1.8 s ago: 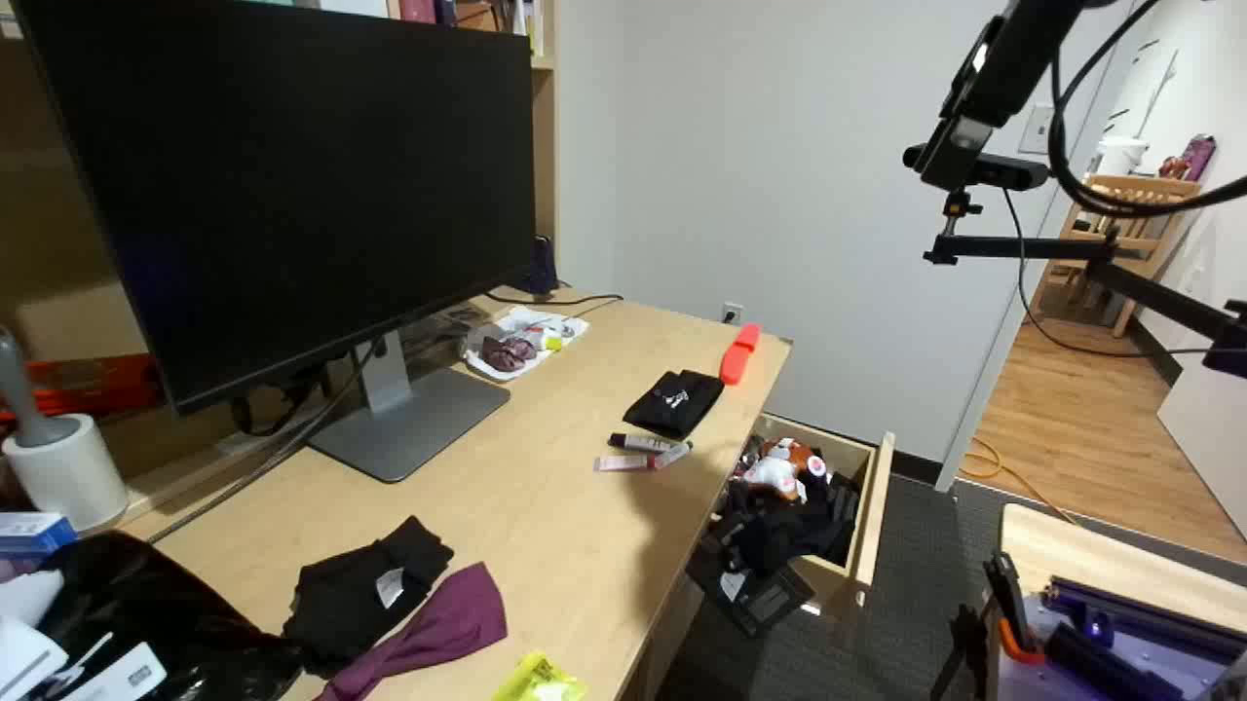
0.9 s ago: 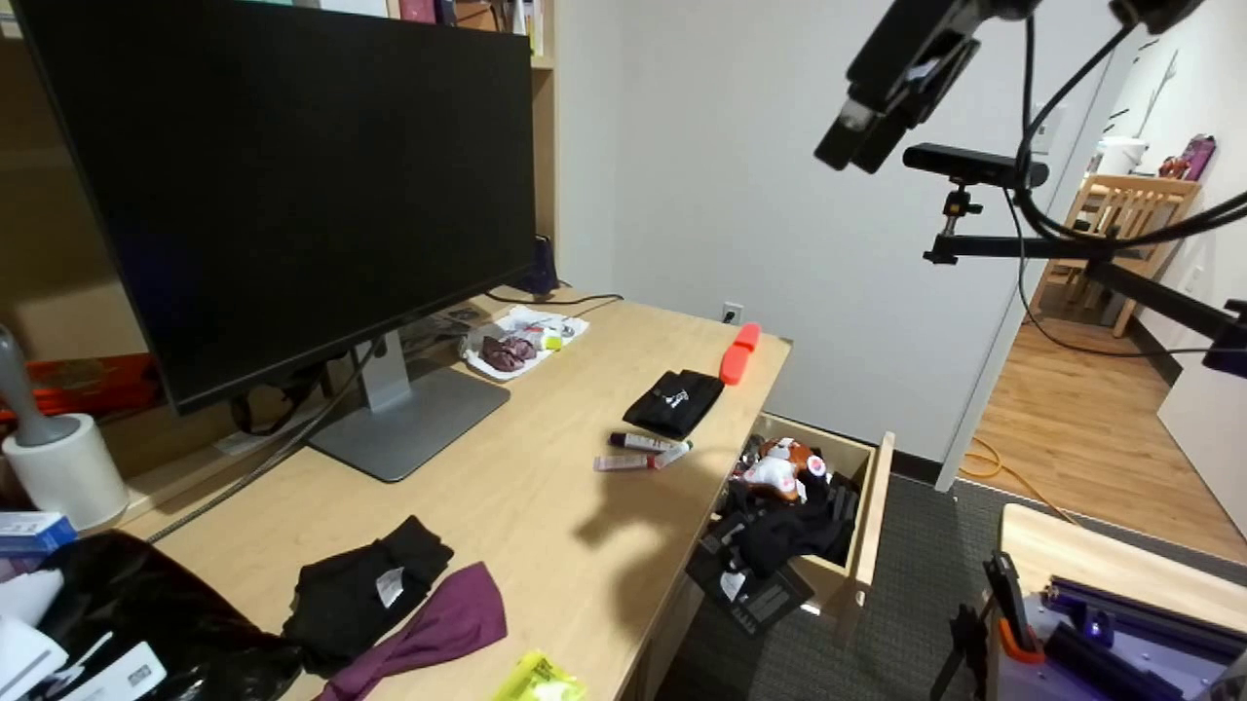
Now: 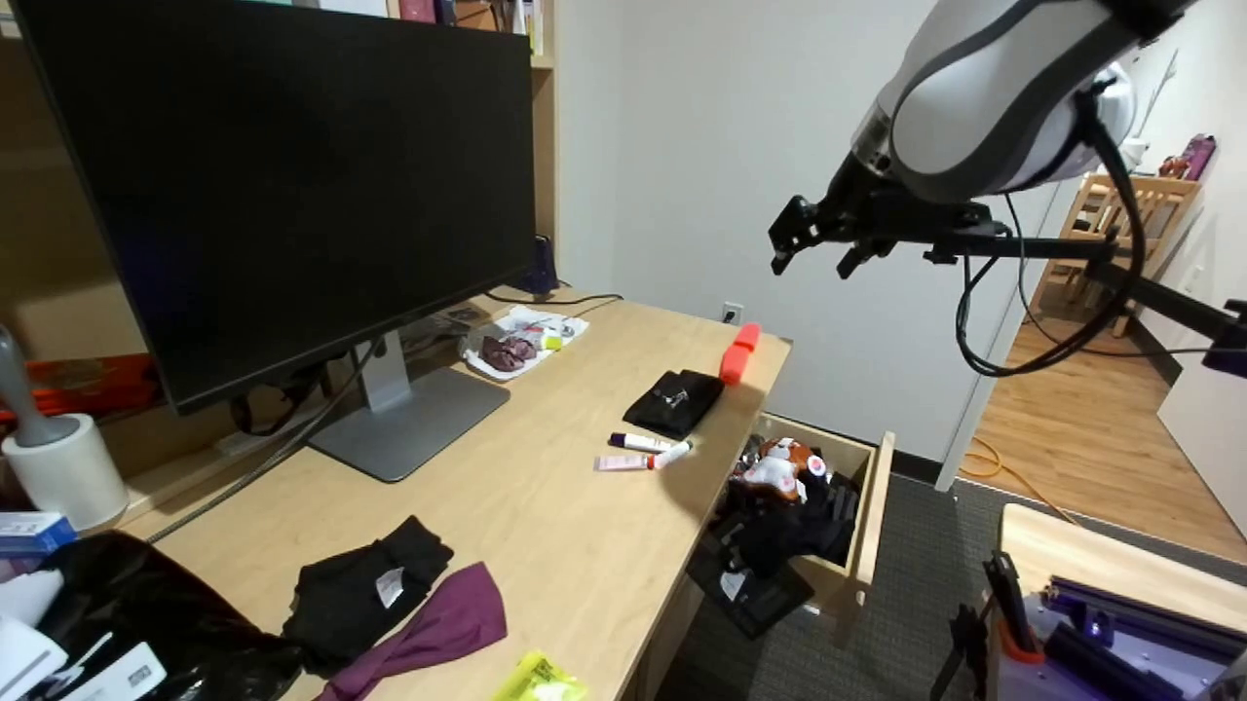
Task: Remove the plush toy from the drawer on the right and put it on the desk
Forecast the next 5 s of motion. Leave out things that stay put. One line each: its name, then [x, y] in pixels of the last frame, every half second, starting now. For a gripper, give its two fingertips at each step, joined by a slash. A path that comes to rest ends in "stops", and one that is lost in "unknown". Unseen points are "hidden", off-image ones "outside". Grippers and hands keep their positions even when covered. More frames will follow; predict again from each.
gripper: [839, 275]/[779, 271] [890, 288]/[827, 286] [907, 322]/[840, 322] [906, 387]/[840, 381] [879, 425]/[820, 414] [882, 443]/[827, 432] [879, 445]/[824, 434] [858, 460]/[804, 447] [827, 463]/[778, 447] [819, 469]/[772, 452] [805, 468]/[779, 458]

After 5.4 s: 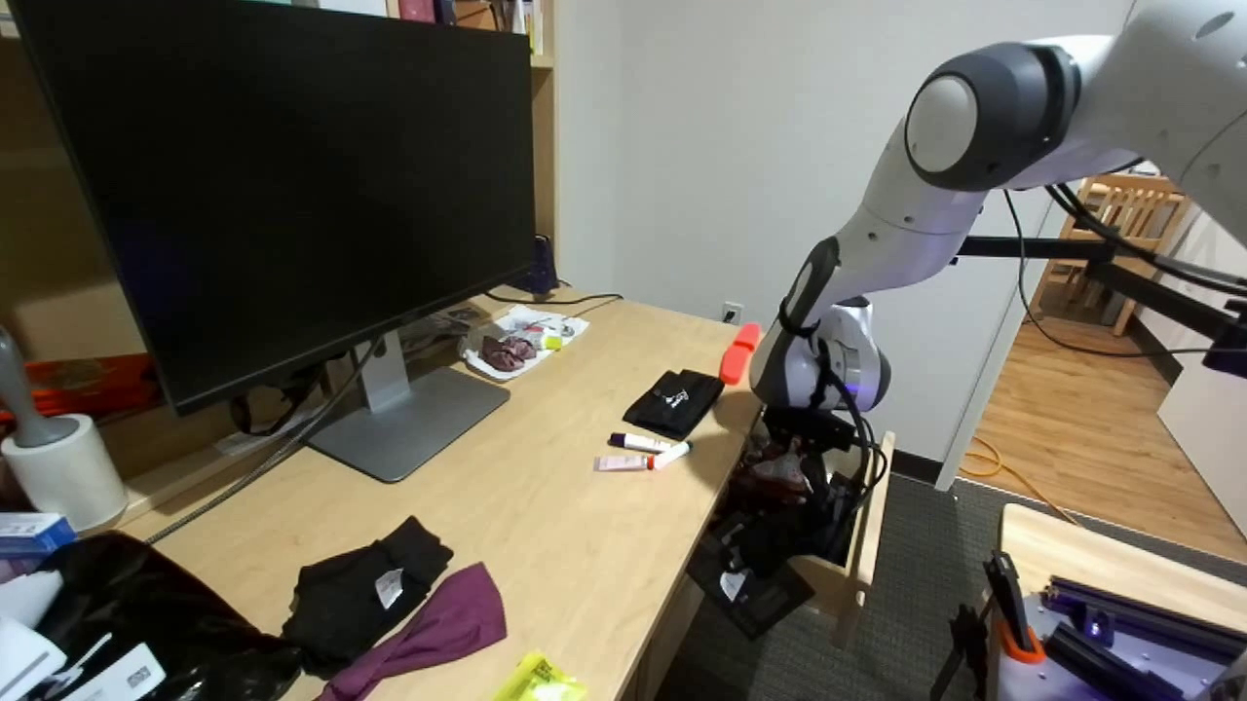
orange and white plush toy: [777, 471] [788, 459] [830, 421] [833, 450] [833, 465] [802, 477] [747, 492] [708, 497] [671, 504] [616, 513] [590, 511]
gripper: [795, 462]/[786, 459] [805, 440]/[800, 438] [838, 415]/[831, 413] [849, 438]/[842, 437] [837, 452]/[830, 451] [812, 459]/[805, 459] [737, 480]/[731, 482] [708, 474]/[702, 477] [668, 486]/[663, 488] [611, 497]/[607, 501] [591, 485]/[574, 494]

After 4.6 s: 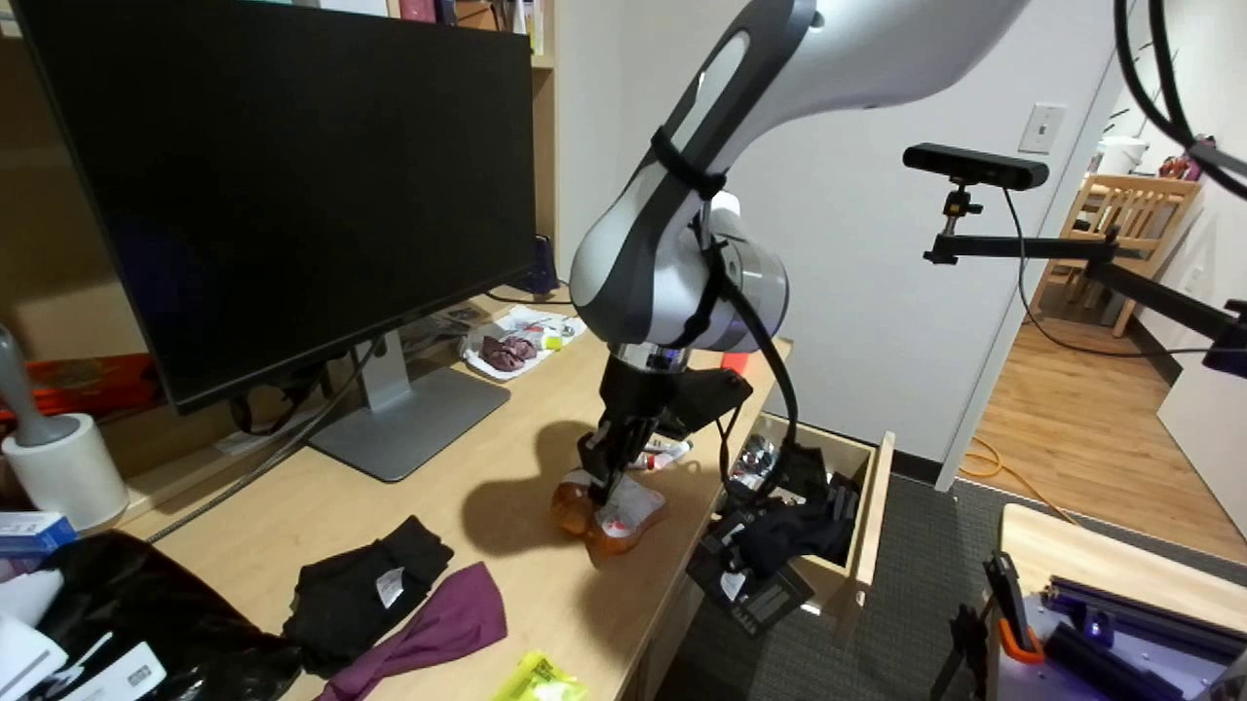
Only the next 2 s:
gripper: [604, 496]/[599, 500] [593, 482]/[570, 495] [598, 468]/[554, 490] [584, 435]/[533, 456] [610, 417]/[564, 458]

